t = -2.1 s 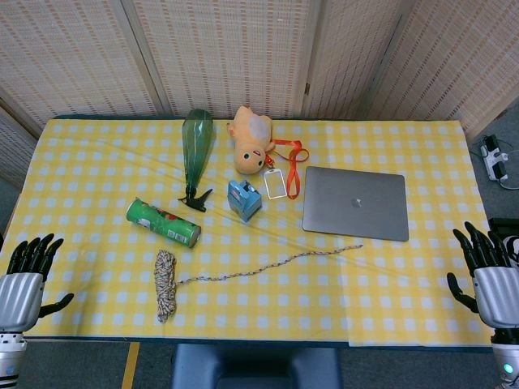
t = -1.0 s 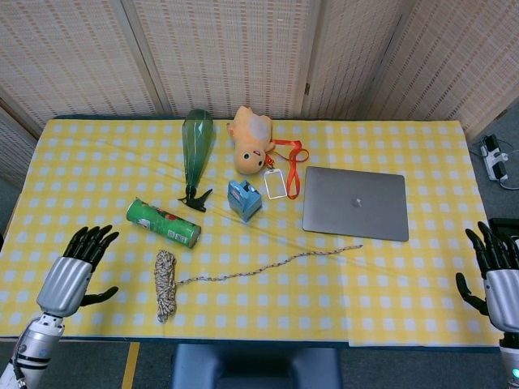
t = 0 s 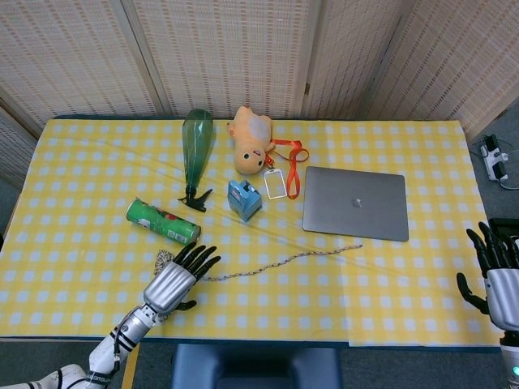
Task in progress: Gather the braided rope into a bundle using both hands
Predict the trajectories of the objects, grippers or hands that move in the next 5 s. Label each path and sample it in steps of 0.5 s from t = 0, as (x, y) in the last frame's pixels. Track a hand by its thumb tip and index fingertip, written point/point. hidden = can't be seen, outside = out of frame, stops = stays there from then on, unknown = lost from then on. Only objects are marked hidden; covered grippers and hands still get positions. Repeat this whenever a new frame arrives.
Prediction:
braided rope: (185, 281) (185, 281) (170, 277) (162, 268) (162, 269) (163, 269) (164, 266) (168, 260) (180, 262) (185, 267) (184, 268)
left robot hand: (195, 302)/(220, 258) (182, 300)/(204, 256) (148, 293)/(161, 246) (128, 287)/(134, 241) (129, 290)/(131, 257) (132, 285)/(134, 262) (134, 279)/(137, 262) (142, 273)/(144, 257) (154, 274)/(159, 257) (161, 278)/(165, 263) (160, 280)/(164, 264)
right robot hand: (460, 274)/(468, 230) (458, 274)/(466, 230) (459, 274)/(467, 229) (460, 273)/(469, 229) (463, 275)/(472, 231) (464, 276)/(474, 232) (462, 275)/(471, 231) (442, 273)/(446, 231) (377, 272)/(366, 240) (317, 268)/(308, 254) (303, 267)/(296, 257)

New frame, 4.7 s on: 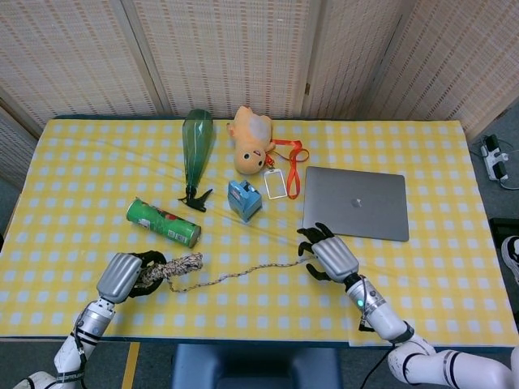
braided rope: (185, 267) (184, 268) (183, 267) (182, 267) (180, 262) (191, 256) (213, 267) (230, 278) (220, 258) (190, 221) (174, 204)
left robot hand: (161, 279)/(165, 263) (160, 280)/(164, 265) (160, 280)/(164, 265) (158, 280)/(161, 264) (156, 275)/(160, 258) (174, 265)/(178, 248) (206, 274)/(209, 254) (221, 291)/(226, 265) (205, 283)/(212, 248) (180, 242)/(179, 211) (168, 218)/(161, 194)
right robot hand: (308, 266)/(300, 254) (300, 268)/(293, 259) (299, 267)/(294, 259) (298, 265)/(294, 260) (296, 264)/(293, 260) (272, 274)/(268, 269) (235, 267)/(229, 260) (238, 236)/(232, 230) (276, 228)/(271, 223) (294, 254)/(289, 249) (281, 280)/(273, 274)

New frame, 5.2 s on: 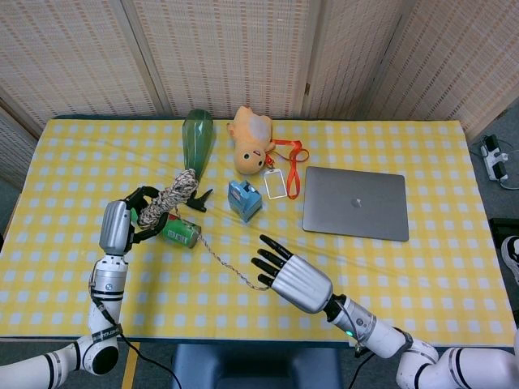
braided rope: (173, 203) (192, 230) (209, 258) (201, 248) (179, 224) (165, 205) (170, 211) (185, 238) (201, 256) (214, 268) (221, 272)
left robot hand: (166, 216)/(159, 194) (187, 241)/(185, 220) (204, 268)/(202, 243) (193, 271)/(193, 236) (175, 248)/(170, 215) (161, 224)/(153, 198) (164, 226)/(160, 204) (181, 250)/(179, 229) (194, 266)/(195, 246) (203, 280)/(206, 257) (207, 285)/(211, 261)
right robot hand: (272, 288)/(263, 281) (217, 267)/(208, 259) (215, 236)/(206, 228) (250, 226)/(244, 220) (267, 240)/(262, 234) (267, 259)/(260, 254) (242, 273)/(234, 267) (210, 260)/(201, 253) (214, 246)/(207, 240) (223, 236)/(218, 231) (233, 237)/(221, 222)

